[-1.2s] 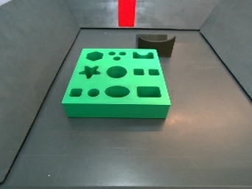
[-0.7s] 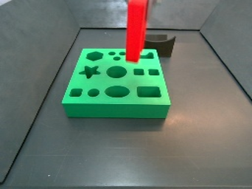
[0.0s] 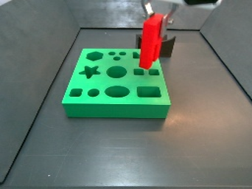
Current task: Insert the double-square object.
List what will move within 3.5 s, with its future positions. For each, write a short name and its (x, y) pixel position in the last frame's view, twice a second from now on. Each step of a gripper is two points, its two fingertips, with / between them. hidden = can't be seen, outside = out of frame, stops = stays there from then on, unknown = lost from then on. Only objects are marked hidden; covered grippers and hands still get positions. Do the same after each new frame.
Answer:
red double-square peg: (152, 41) (149, 44) (147, 48) (147, 50) (148, 52) (149, 53) (148, 57) (145, 65)
robot gripper: (162, 37)/(148, 32) (159, 43)/(149, 36) (155, 48)/(150, 40) (154, 52)/(151, 44) (154, 54)/(151, 45) (155, 55)/(152, 46) (154, 59)/(151, 51) (151, 67)/(149, 58)

